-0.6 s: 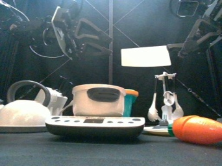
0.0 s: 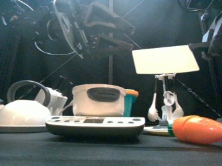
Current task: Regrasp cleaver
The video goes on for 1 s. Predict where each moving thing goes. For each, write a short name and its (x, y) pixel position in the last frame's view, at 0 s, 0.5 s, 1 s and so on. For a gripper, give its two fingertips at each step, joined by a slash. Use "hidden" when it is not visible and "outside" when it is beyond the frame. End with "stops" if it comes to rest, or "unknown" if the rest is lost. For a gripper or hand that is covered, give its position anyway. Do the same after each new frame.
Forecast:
toy cleaver with black handle: (170, 58) (178, 57) (178, 55)
left gripper: (134, 29)/(133, 47) (153, 29)/(143, 51) (154, 48)/(145, 60)
right gripper: (211, 54)/(205, 55) (221, 53)/(214, 54) (221, 52)/(213, 52)

